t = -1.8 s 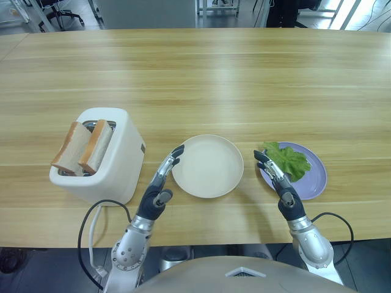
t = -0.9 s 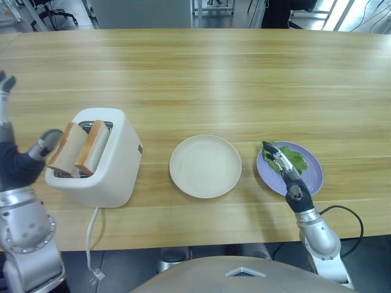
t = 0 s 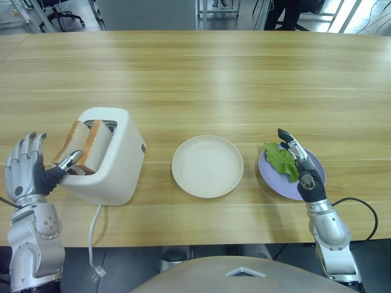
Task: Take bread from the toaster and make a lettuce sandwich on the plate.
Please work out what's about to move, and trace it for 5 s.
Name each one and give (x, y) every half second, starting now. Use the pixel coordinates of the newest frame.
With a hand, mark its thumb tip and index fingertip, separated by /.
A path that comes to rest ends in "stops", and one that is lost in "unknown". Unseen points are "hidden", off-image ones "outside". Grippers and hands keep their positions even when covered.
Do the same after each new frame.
white bread slice: (73, 149) (73, 149) (70, 142) (67, 135) (60, 117) (67, 60) (173, 90) (219, 160) (211, 166) (208, 171) (204, 170)
green lettuce leaf: (285, 161) (285, 161) (286, 160) (287, 160) (288, 159) (288, 157) (290, 152) (285, 143) (258, 143) (216, 156) (202, 166)
left robot hand: (81, 153)/(45, 134) (79, 162)/(45, 147) (71, 152)/(42, 140) (63, 141)/(39, 133) (50, 122)/(31, 114) (45, 68)/(27, 53) (156, 87)/(134, 70) (213, 157)/(206, 147) (206, 165)/(196, 150) (198, 155)/(179, 126) (138, 143)/(97, 99)
right robot hand: (307, 180)/(279, 129) (305, 179)/(277, 129) (298, 176)/(284, 134) (291, 173)/(290, 139) (286, 171)/(296, 144) (291, 168)/(297, 149) (293, 162)/(292, 139) (289, 155)/(286, 126) (261, 155)/(255, 124) (224, 165)/(214, 140) (215, 175)/(205, 146)

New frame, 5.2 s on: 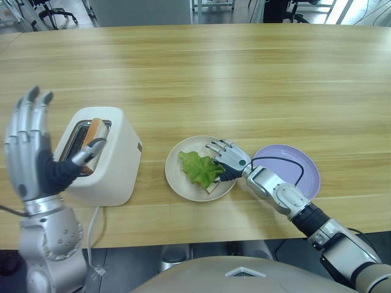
white bread slice: (92, 148) (92, 144) (92, 140) (98, 127) (147, 42) (222, 152) (210, 162) stops
green lettuce leaf: (201, 168) (203, 170) (204, 172) (208, 172) (205, 173) (205, 173) (205, 176) (203, 177) (203, 175) (206, 174) (207, 174)
white toaster: (95, 157) (96, 156) (98, 155) (108, 150) (104, 153) (104, 153) (104, 153) (104, 154) (105, 153) stops
left robot hand: (104, 141)/(51, 93) (100, 143)/(62, 109) (95, 144)/(73, 125) (92, 128)/(73, 120) (125, 43)/(98, 23) (217, 150)/(210, 137) (203, 158)/(195, 150) (186, 150)/(173, 132) (174, 154)/(160, 124) (182, 204)/(186, 187) (191, 221)/(199, 210)
right robot hand: (214, 179)/(205, 145) (219, 173)/(214, 136) (223, 166)/(222, 126) (227, 165)/(228, 125) (239, 195)/(232, 135) (238, 209)/(234, 147) (213, 213)/(207, 171) (207, 209)/(202, 173) (213, 207)/(209, 182) (230, 219)/(226, 211) (233, 225)/(227, 221)

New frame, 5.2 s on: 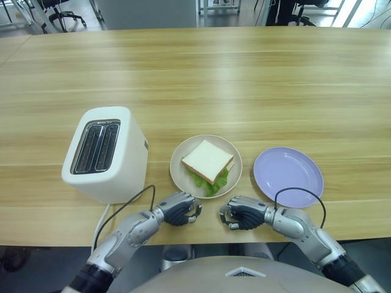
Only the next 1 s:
white bread slice: (208, 167) (203, 147) (198, 127)
white bread slice: (208, 161) (202, 141) (197, 121)
green lettuce leaf: (206, 174) (201, 153) (196, 132)
beige plate: (206, 167) (201, 147) (195, 127)
left robot hand: (194, 219)/(200, 209) (191, 194)/(195, 184) (188, 169)/(189, 159)
right robot hand: (230, 226)/(223, 220) (226, 202)/(221, 194) (222, 178)/(219, 169)

